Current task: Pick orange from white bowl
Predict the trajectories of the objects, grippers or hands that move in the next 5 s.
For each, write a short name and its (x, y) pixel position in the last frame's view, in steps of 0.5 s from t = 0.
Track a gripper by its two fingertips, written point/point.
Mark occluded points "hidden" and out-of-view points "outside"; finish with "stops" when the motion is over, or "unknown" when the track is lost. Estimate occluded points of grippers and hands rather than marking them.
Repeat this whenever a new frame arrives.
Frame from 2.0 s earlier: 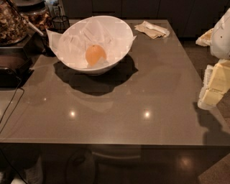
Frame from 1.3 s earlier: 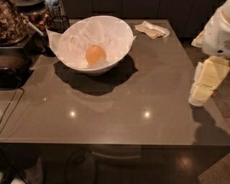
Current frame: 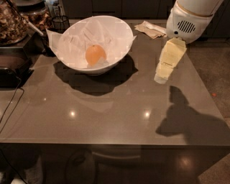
robot gripper: (160, 82)/(170, 34) (148, 69)/(164, 28) (136, 57)/(159, 23) (122, 48)/(150, 18) (104, 42)/(136, 15) (98, 41)/(129, 14) (89, 43)/(119, 17) (85, 48)/(111, 23) (84, 52)/(110, 30) (85, 57)/(107, 37) (86, 61)/(105, 44)

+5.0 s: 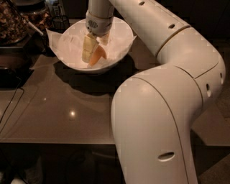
orange: (96, 55) (96, 55) (96, 55) (96, 55) (96, 55) (96, 55) (96, 52) (97, 44) (95, 41) (93, 42) (94, 45)
robot gripper: (86, 61)/(105, 44) (86, 63)/(105, 46) (87, 64)/(105, 48) (88, 65)/(105, 50) (89, 66)/(104, 51) (90, 66)/(103, 50) (90, 61)/(102, 47) (92, 54)/(101, 40) (90, 52)/(99, 37) (88, 54)/(97, 38) (87, 59)/(97, 40)

